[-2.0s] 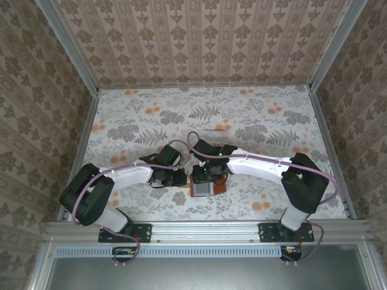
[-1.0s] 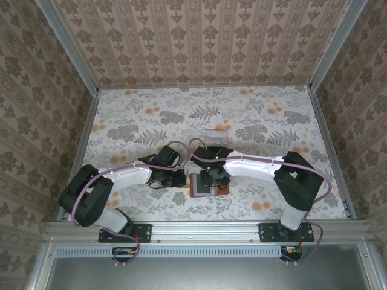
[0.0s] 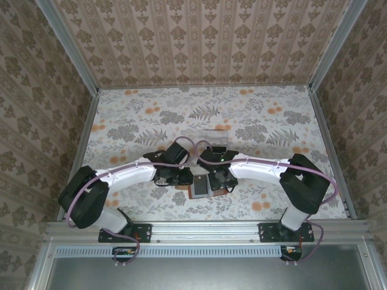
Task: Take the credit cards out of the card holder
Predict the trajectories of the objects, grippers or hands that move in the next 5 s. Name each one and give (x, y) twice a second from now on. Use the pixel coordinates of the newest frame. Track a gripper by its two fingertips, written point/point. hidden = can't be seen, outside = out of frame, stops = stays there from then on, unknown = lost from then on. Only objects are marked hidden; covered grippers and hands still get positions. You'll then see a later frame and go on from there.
robot's left gripper: (187, 182)/(191, 182) (189, 183)/(192, 182) (187, 175)/(191, 174) (194, 174)/(196, 173) (194, 176)/(195, 176) (194, 176)/(195, 176) (194, 176)/(195, 176) (193, 177)/(194, 177) stops
robot's right gripper: (217, 186)/(226, 184) (221, 186)/(228, 186) (218, 182)/(225, 182) (208, 173)/(213, 173) (203, 177)/(207, 178) (202, 177)/(205, 178) (203, 178)/(207, 178) (206, 177)/(209, 178) (207, 177)/(211, 178) (204, 178)/(207, 178) (207, 176)/(207, 176)

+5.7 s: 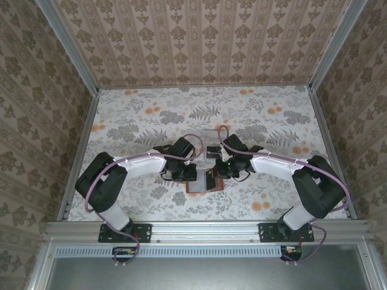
black credit card: (210, 179) (209, 180) (214, 162) (215, 149) (216, 148) (217, 149) (217, 150) hidden hidden hidden hidden
robot's left gripper: (193, 179)/(194, 179) (192, 179)/(194, 179) (185, 169)/(188, 168) (180, 167)/(183, 167) (180, 168)/(184, 167) (181, 170)/(185, 169) (184, 171)/(188, 171) (189, 178)/(191, 178) (186, 181)/(187, 181) (183, 183)/(184, 183) (182, 179)/(182, 178)
robot's right gripper: (214, 176)/(214, 176) (211, 178)/(211, 178) (214, 161)/(215, 161) (217, 145)/(217, 145) (217, 144)/(217, 144) (219, 150)/(219, 146) (218, 139)/(220, 134) (211, 147)/(215, 145) (203, 160)/(206, 160) (195, 175)/(198, 175) (194, 175)/(197, 176)

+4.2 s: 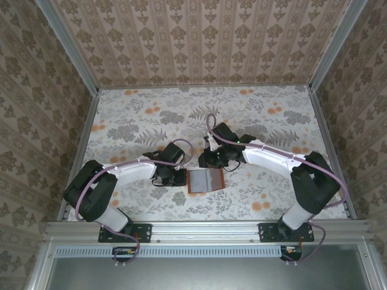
robot's left gripper: (183, 183)/(184, 183) (184, 182)/(184, 182) (181, 180)/(182, 180) (181, 181)/(182, 181) (181, 182)/(181, 181) (180, 182)/(181, 182) (180, 182)/(181, 182) (180, 182)/(181, 182) (188, 176)/(189, 176) (193, 179)/(194, 179) (192, 179)/(193, 179)
robot's right gripper: (200, 165)/(203, 166) (194, 175)/(198, 176) (193, 176)/(197, 176) (189, 180)/(194, 180) (193, 180)/(204, 179) (206, 178)/(216, 176) (212, 178)/(213, 178) (218, 179)/(225, 177) (214, 176)/(220, 175) (201, 176)/(204, 176) (200, 177)/(204, 178)

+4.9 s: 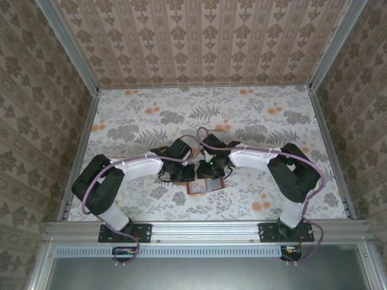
pale pink patterned credit card: (199, 181) (200, 180) (201, 180) (201, 180) (201, 180) (202, 179) (205, 179) (208, 179) (210, 179) (210, 179) (214, 172)
robot's right gripper: (200, 177)/(204, 178) (200, 177)/(205, 177) (201, 176)/(207, 176) (203, 176)/(208, 176) (203, 178)/(207, 178) (203, 177)/(206, 177) (206, 175)/(208, 175) (215, 174)/(216, 174) (210, 175)/(212, 176) (209, 177)/(211, 177) (213, 174)/(214, 174)

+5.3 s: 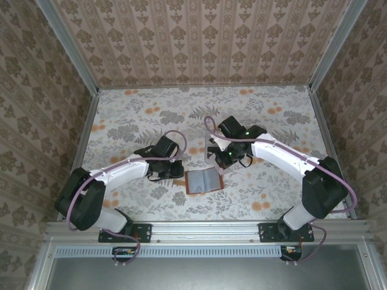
pale pink patterned credit card: (218, 164) (224, 152) (224, 148) (222, 145) (219, 142) (217, 144) (217, 144) (217, 144) hidden hidden hidden
robot's left gripper: (180, 174)/(181, 174) (178, 173)/(180, 173) (178, 173)/(180, 173) (177, 176)/(179, 176) (177, 176)/(179, 176) (177, 176)/(179, 176) (178, 176)/(180, 176) (183, 179)/(185, 179) (185, 182)/(187, 182) stops
robot's right gripper: (219, 163)/(219, 163) (224, 154)/(224, 154) (219, 137)/(219, 137) (218, 137)/(218, 137) (218, 142)/(218, 142) (219, 146)/(219, 144) (220, 137)/(221, 134) (221, 141)/(224, 138) (215, 149)/(218, 148) (206, 161)/(209, 162) (196, 175)/(198, 176)

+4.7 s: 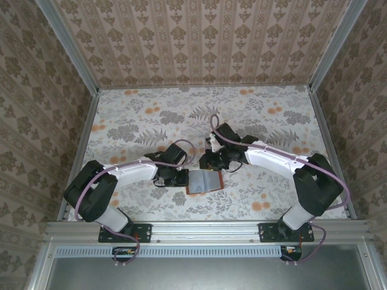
robot's left gripper: (186, 184)/(186, 184) (187, 183)/(188, 183) (188, 183)/(188, 183) (187, 183)/(188, 183) (188, 183)/(188, 183) (188, 183)/(188, 183) (188, 183)/(188, 183) (188, 183)/(188, 183) (187, 184)/(188, 184) (186, 182)/(187, 182) (191, 177)/(192, 177)
robot's right gripper: (200, 168)/(203, 168) (193, 180)/(196, 181) (193, 181)/(198, 181) (196, 180)/(205, 179) (203, 180)/(213, 178) (206, 178)/(212, 178) (211, 178)/(212, 178) (215, 178)/(219, 178) (220, 178)/(225, 177) (219, 178)/(225, 176) (207, 179)/(210, 179)

